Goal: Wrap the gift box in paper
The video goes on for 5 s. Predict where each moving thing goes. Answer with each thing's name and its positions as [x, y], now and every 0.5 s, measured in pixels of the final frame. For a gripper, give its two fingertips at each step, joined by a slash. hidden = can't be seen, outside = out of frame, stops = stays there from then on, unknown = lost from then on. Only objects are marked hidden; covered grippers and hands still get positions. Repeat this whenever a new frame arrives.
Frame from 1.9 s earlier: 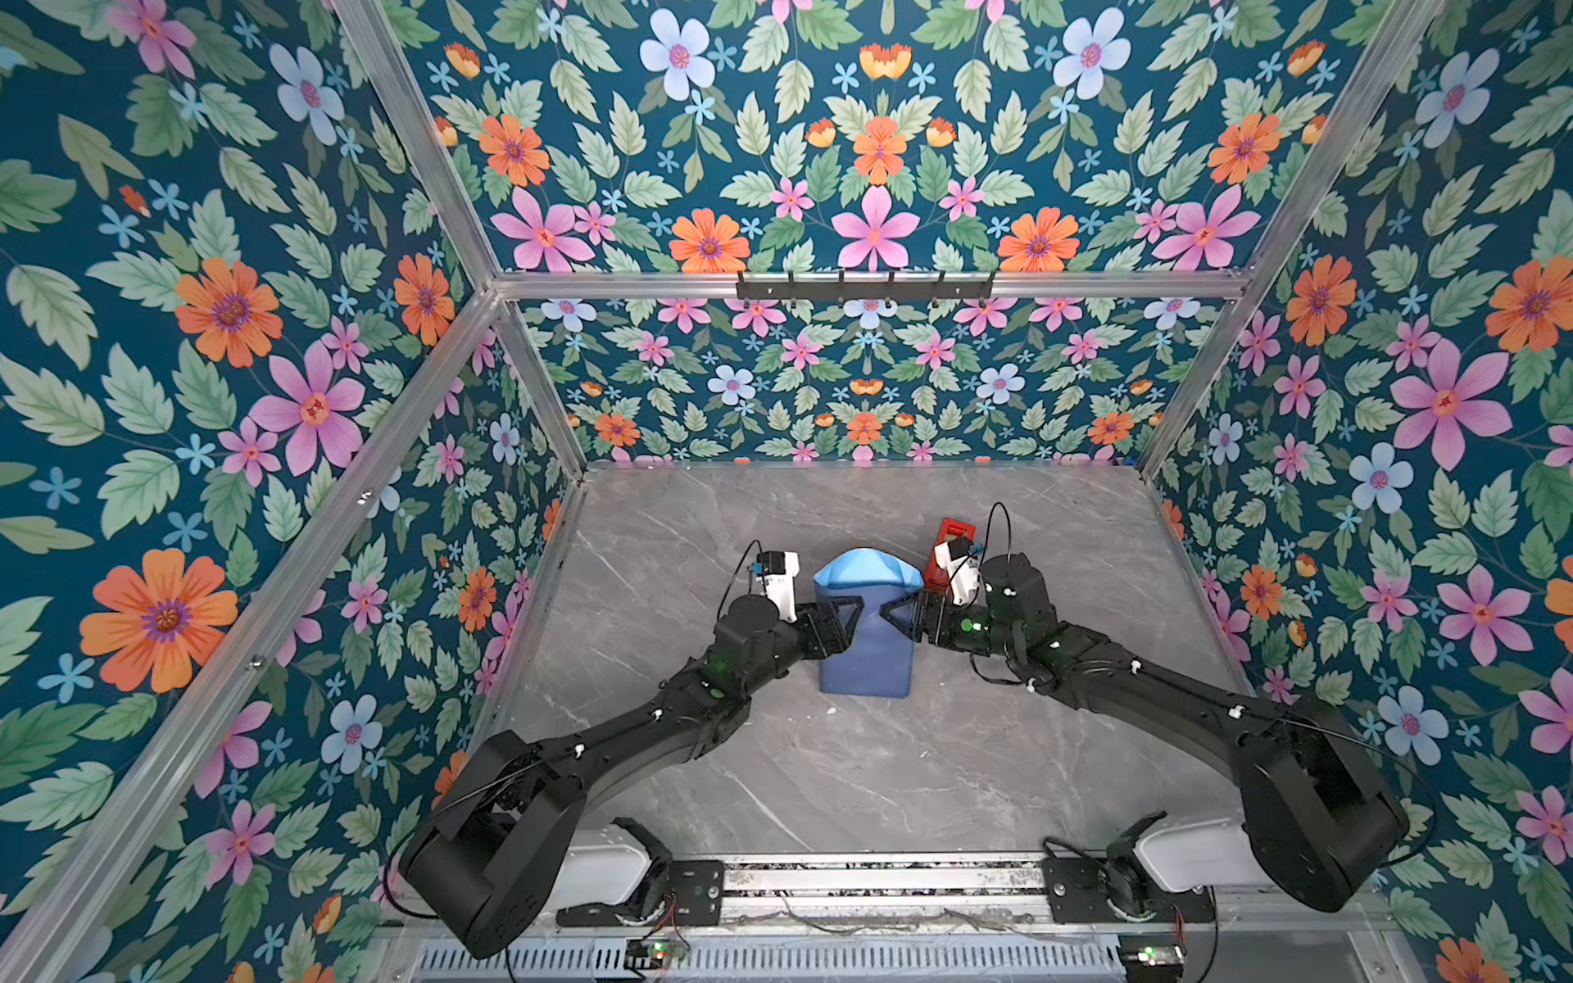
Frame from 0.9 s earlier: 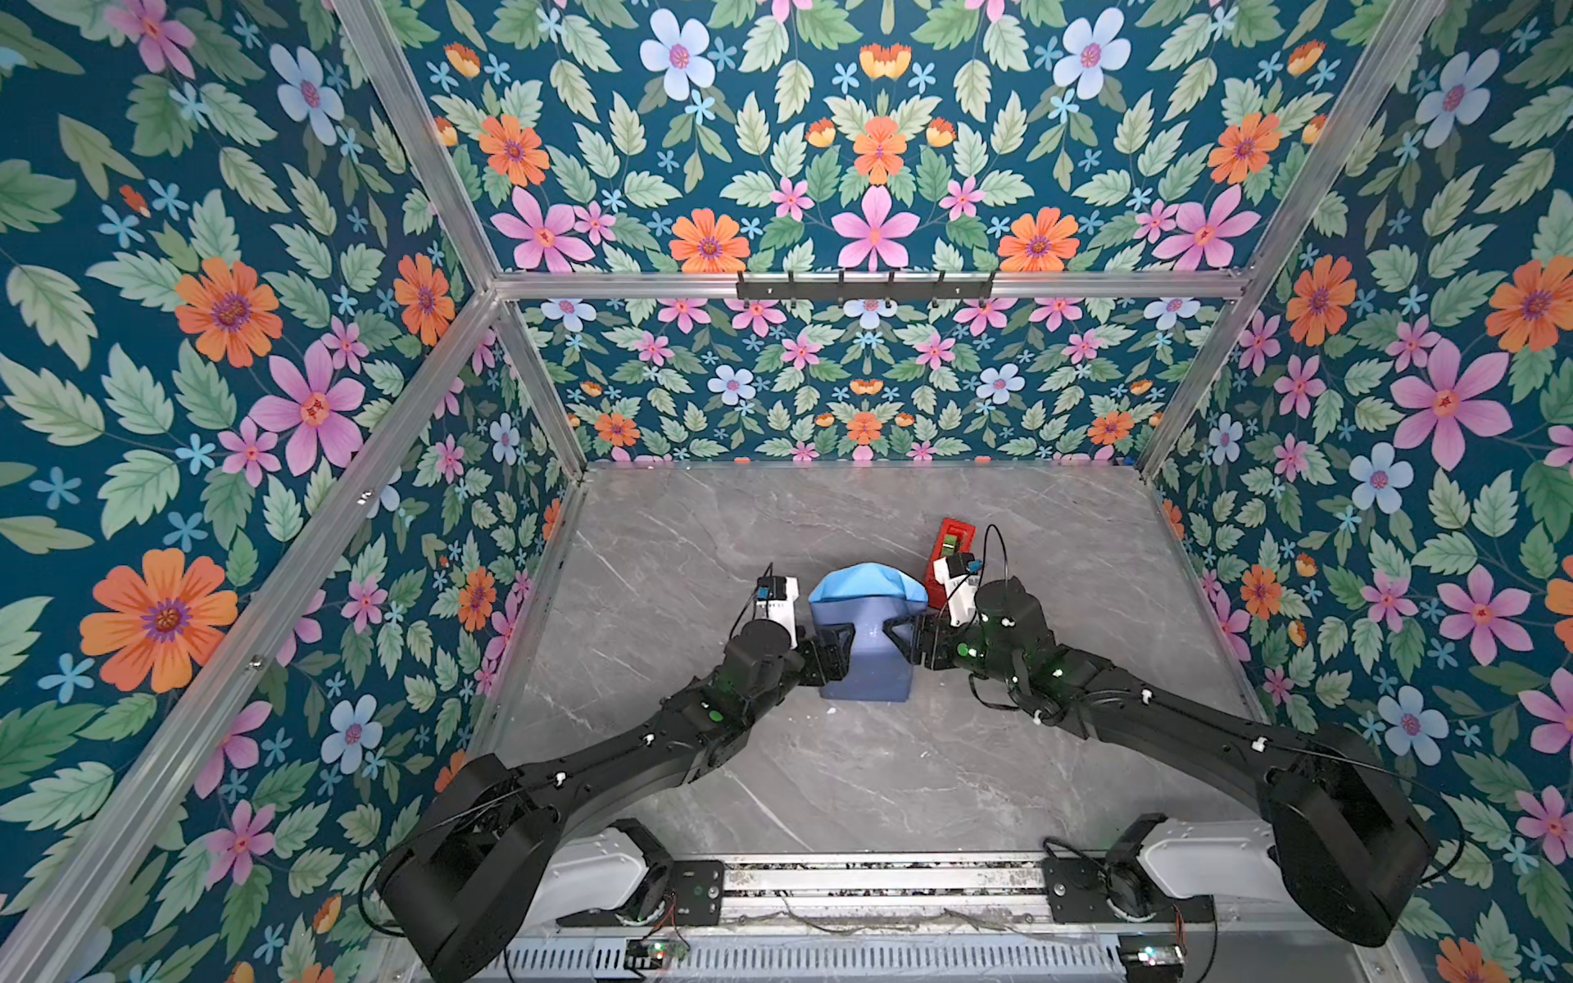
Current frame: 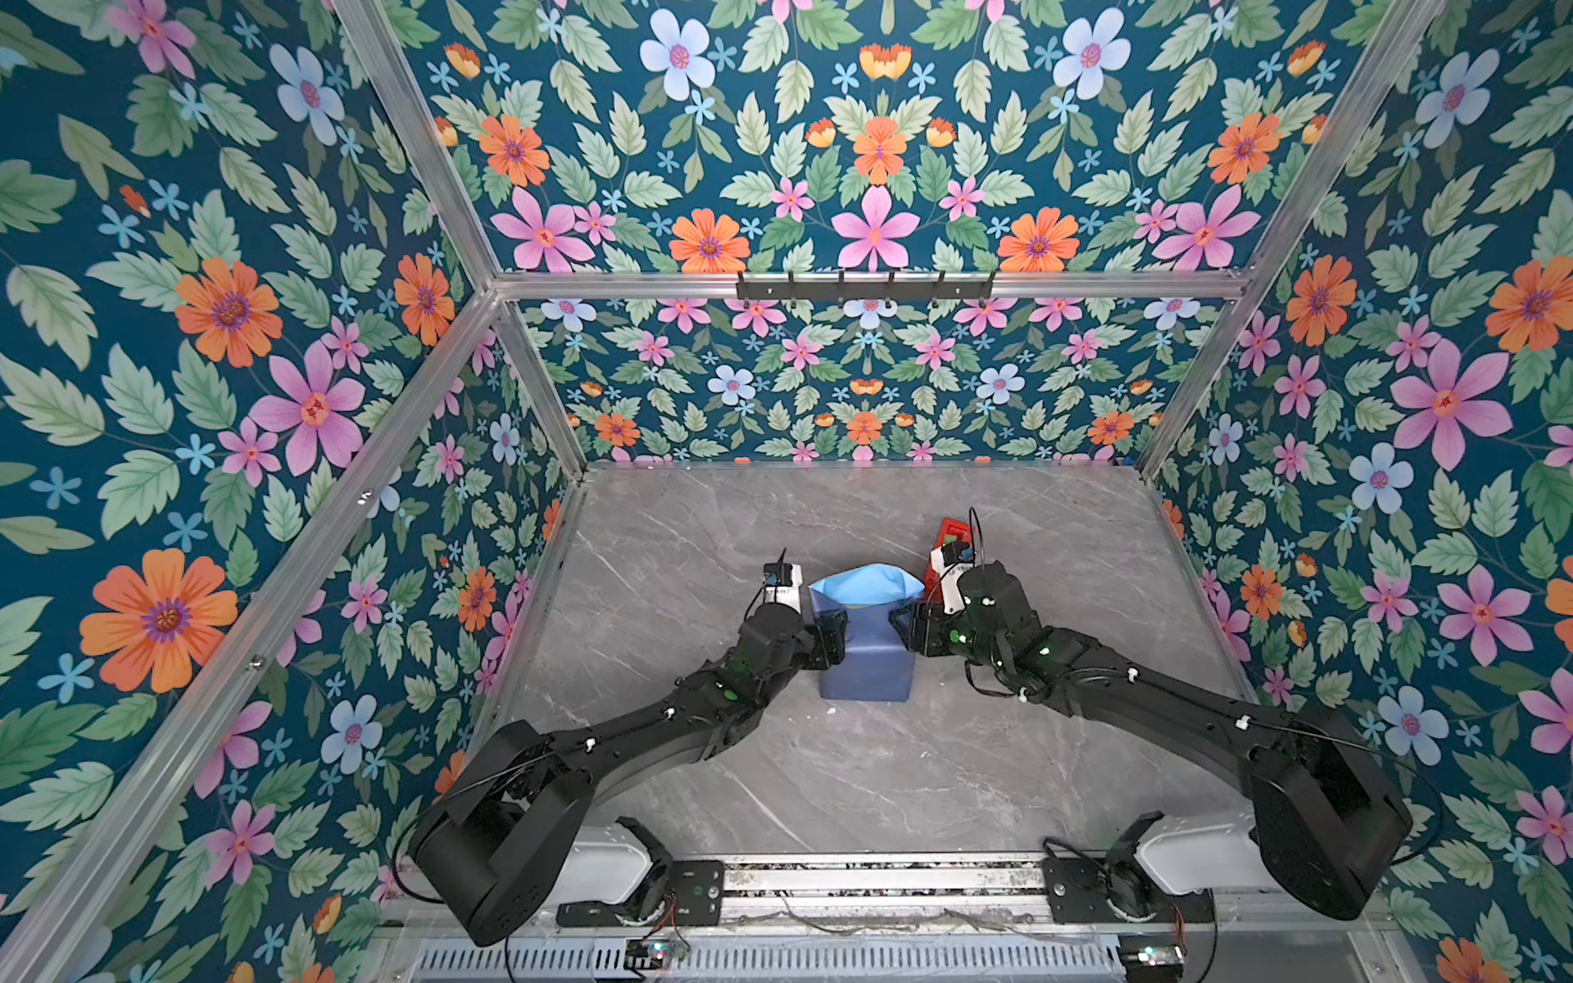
robot's left gripper: [800, 615]/[842, 614] [800, 608]/[840, 609] [803, 598]/[837, 600] [811, 598]/[831, 599] stops

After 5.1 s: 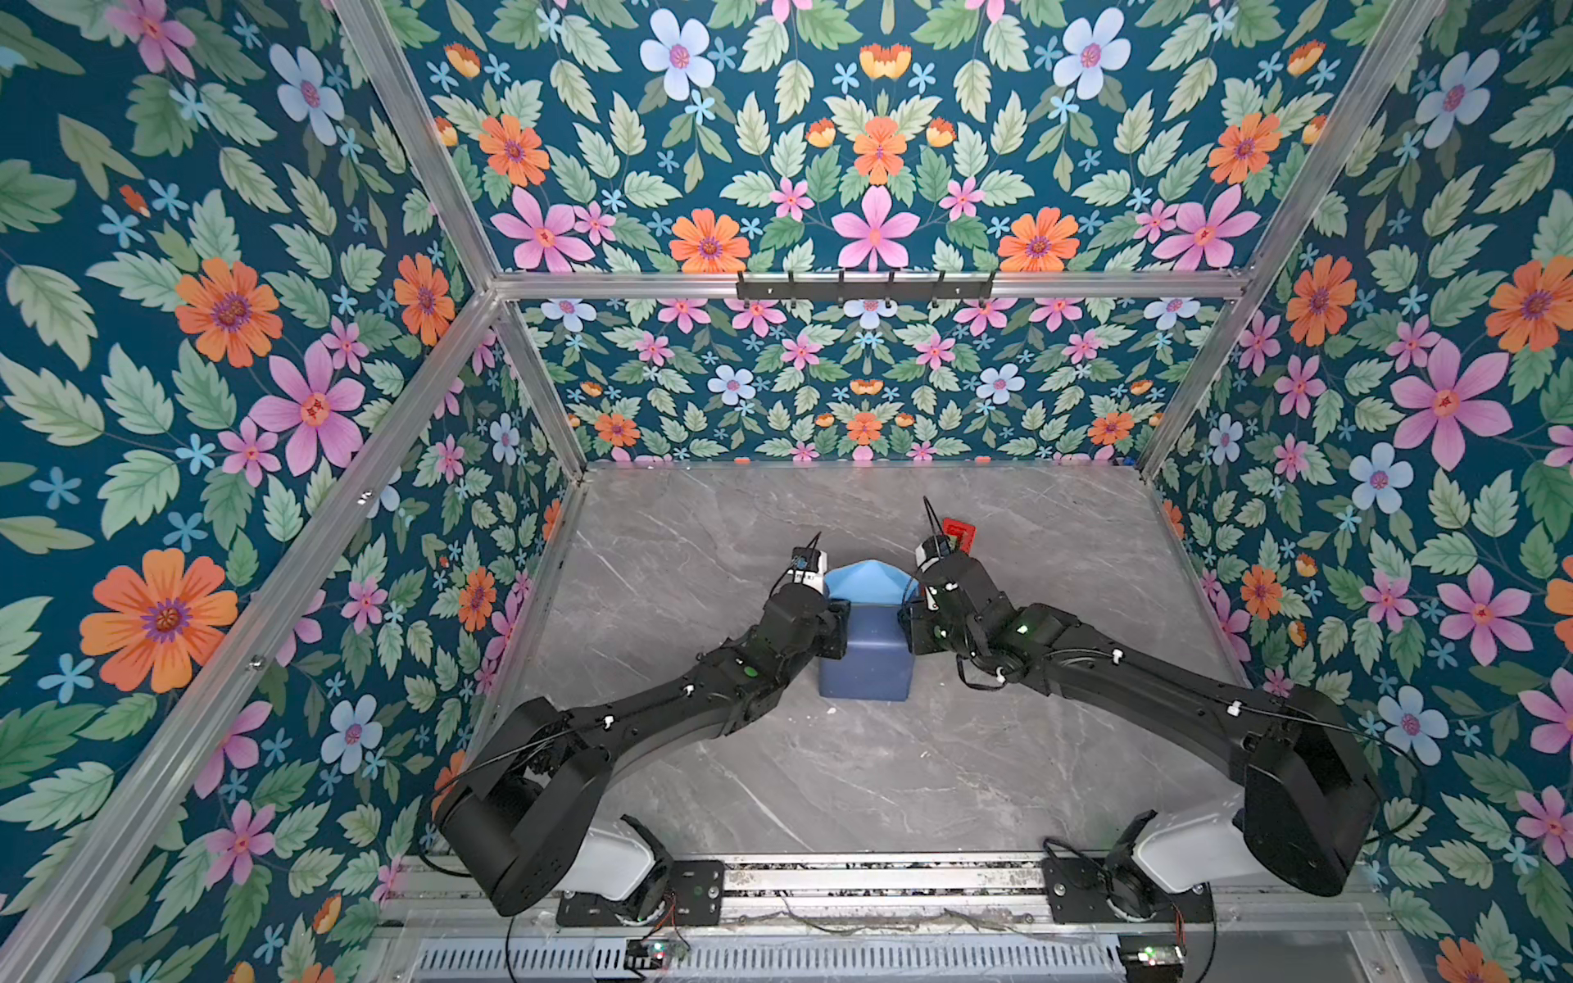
robot's right gripper: [900, 616]/[922, 613] [934, 613]/[959, 613] [910, 613]/[933, 614] [889, 613]/[911, 614] [885, 609]/[908, 610] [884, 609]/[909, 611] [885, 611]/[912, 612] [891, 625]/[918, 628] [900, 620]/[927, 623] [886, 608]/[910, 610] [886, 618]/[907, 620]

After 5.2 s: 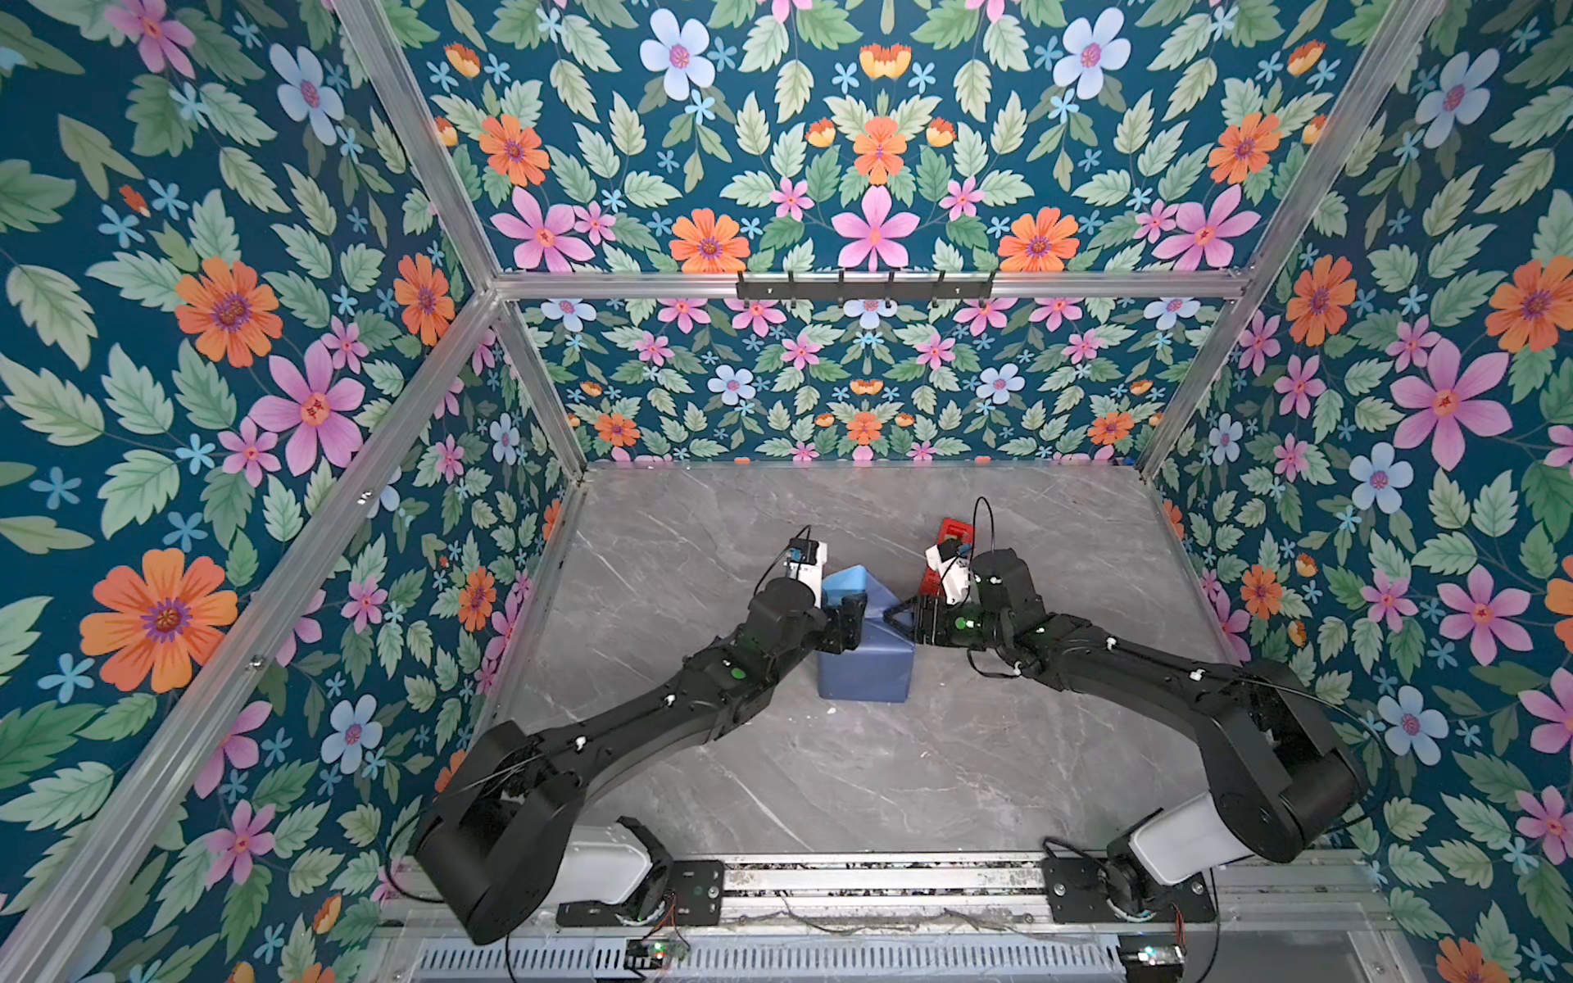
robot's left gripper: [818, 590]/[863, 597] [737, 604]/[782, 598] [773, 631]/[809, 629] [791, 630]/[826, 629] [798, 620]/[833, 619] [804, 615]/[840, 616] [807, 609]/[845, 613] [810, 601]/[848, 612] [819, 597]/[853, 611] [827, 596]/[853, 611] [842, 601]/[855, 611]

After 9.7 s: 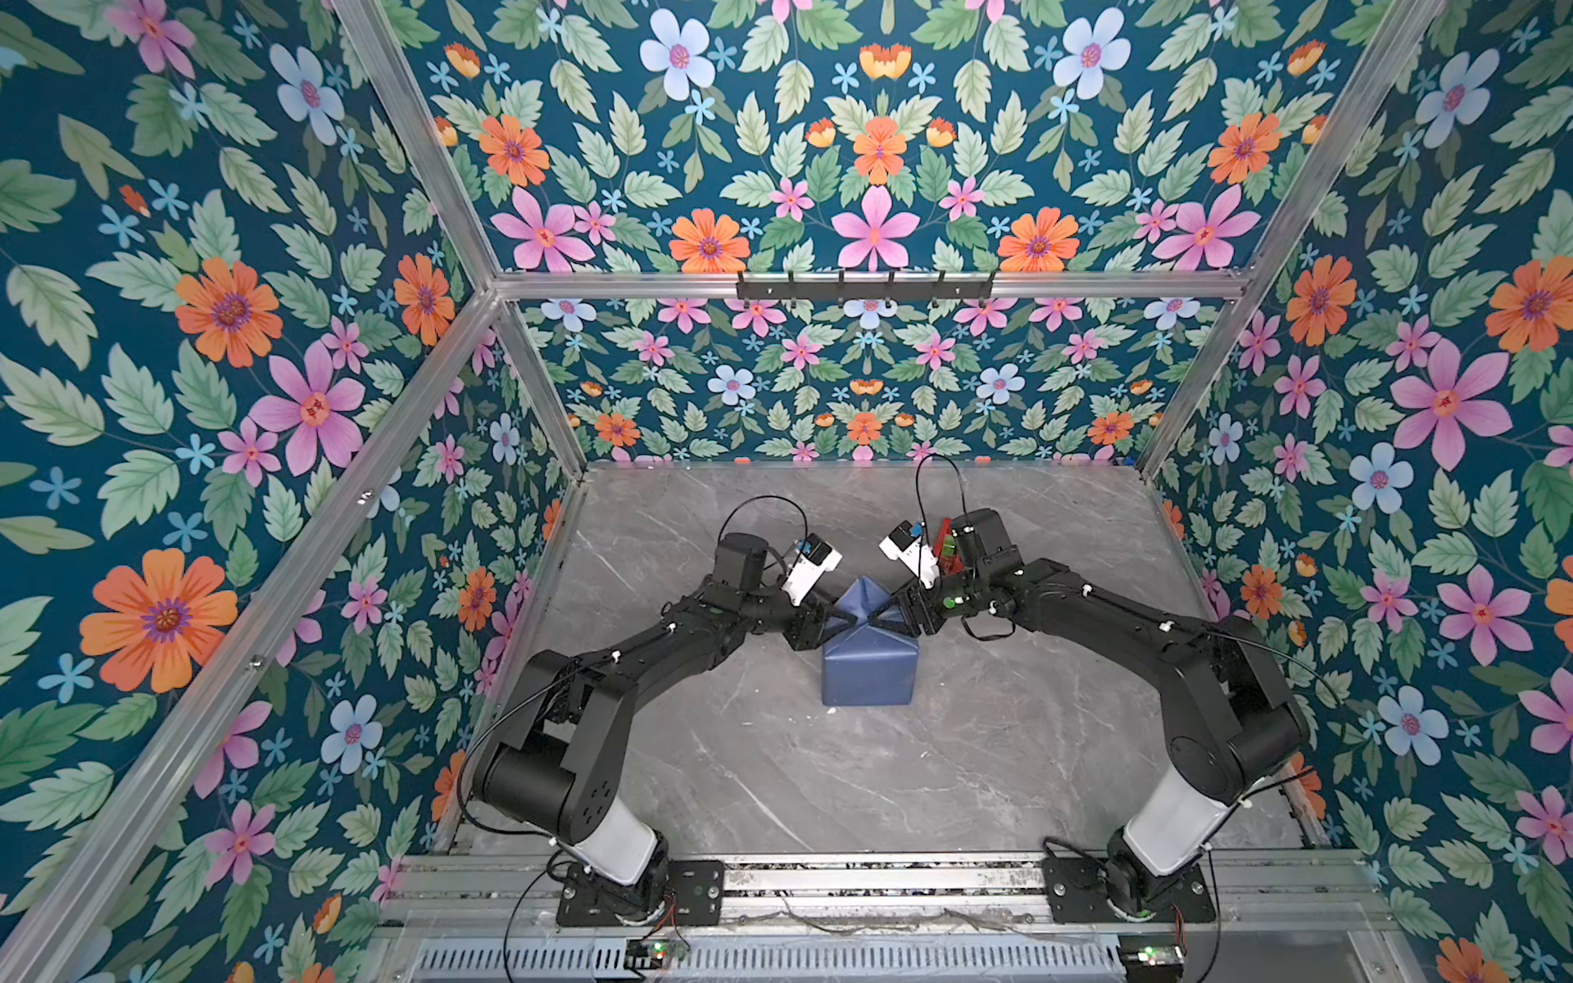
robot's left gripper: [840, 602]/[855, 619] [840, 601]/[854, 618] [847, 585]/[863, 605] [869, 573]/[877, 591] [876, 581]/[878, 585] [876, 583]/[876, 583] [873, 584]/[873, 584] [871, 593]/[872, 593] [870, 606]/[870, 607] [870, 606]/[870, 606] [867, 627]/[867, 627]
robot's right gripper: [870, 618]/[884, 604] [871, 615]/[876, 610] [871, 614]/[875, 608] [871, 613]/[875, 608] [871, 613]/[875, 608] [872, 614]/[881, 604] [880, 621]/[894, 608] [883, 624]/[899, 613] [879, 622]/[899, 608] [890, 641]/[913, 629] [885, 644]/[909, 635]

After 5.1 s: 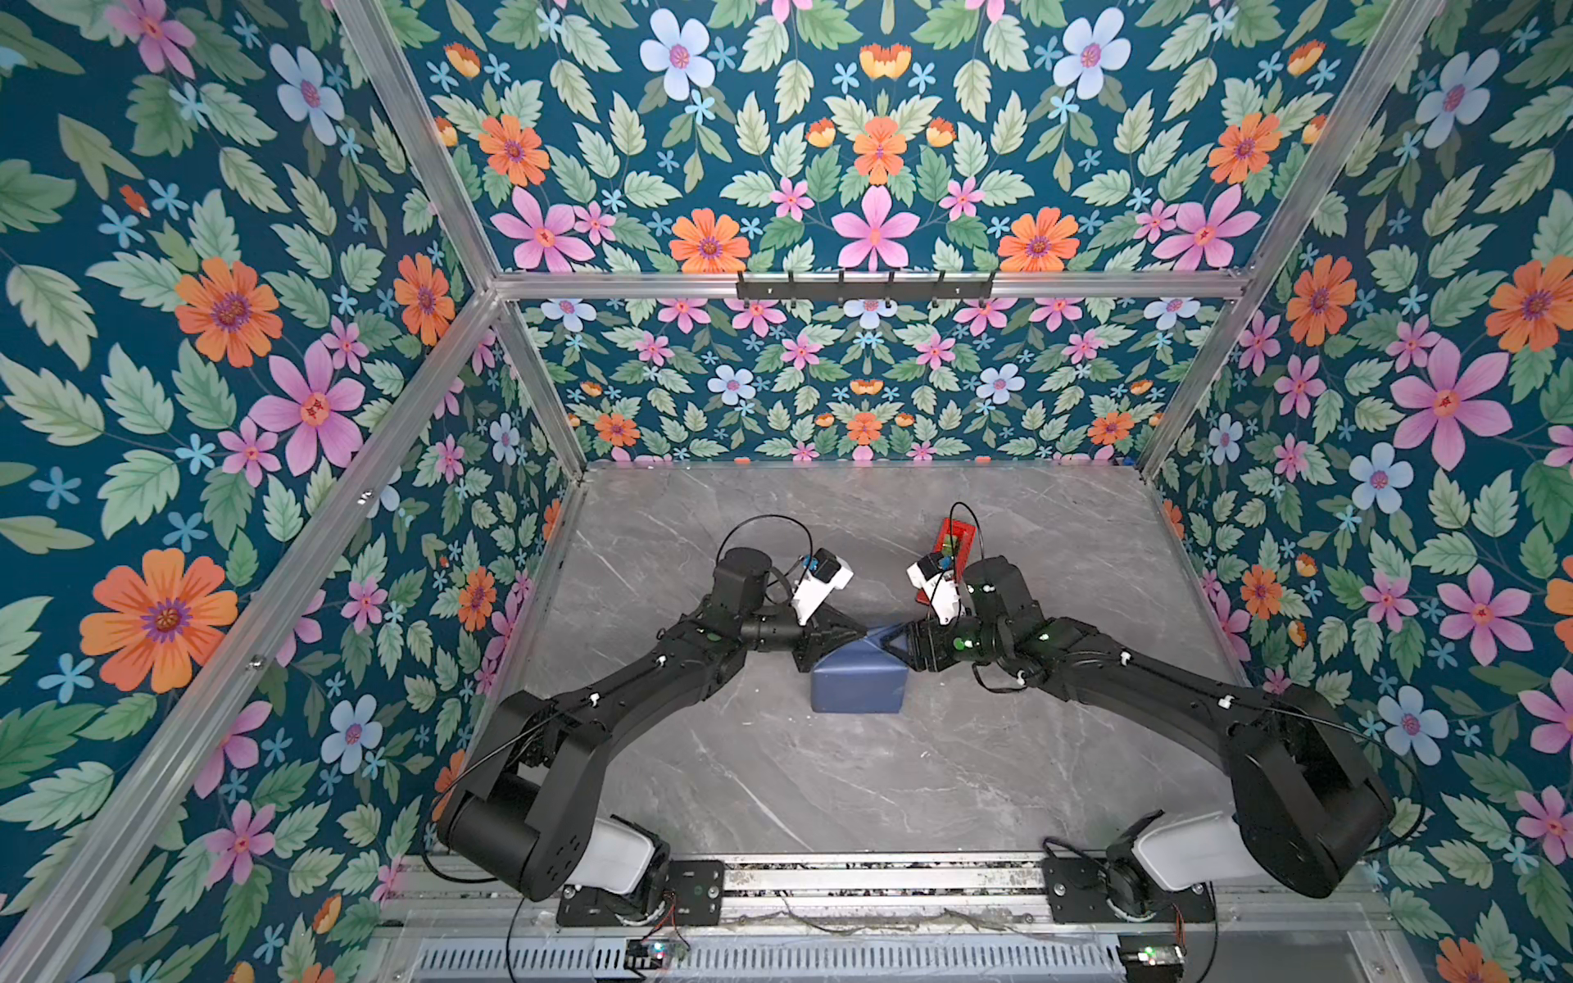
robot's left gripper: [867, 630]/[867, 630] [869, 649]/[869, 649] [866, 657]/[871, 666] [866, 656]/[873, 670] [867, 654]/[875, 672] [824, 601]/[857, 625] [820, 633]/[853, 652] stops
robot's right gripper: [884, 644]/[908, 635] [883, 644]/[908, 637] [887, 645]/[912, 636] [883, 634]/[916, 627] [873, 638]/[906, 634] [875, 641]/[907, 636] [878, 644]/[912, 639] [866, 649]/[908, 641] [864, 666]/[908, 655] stops

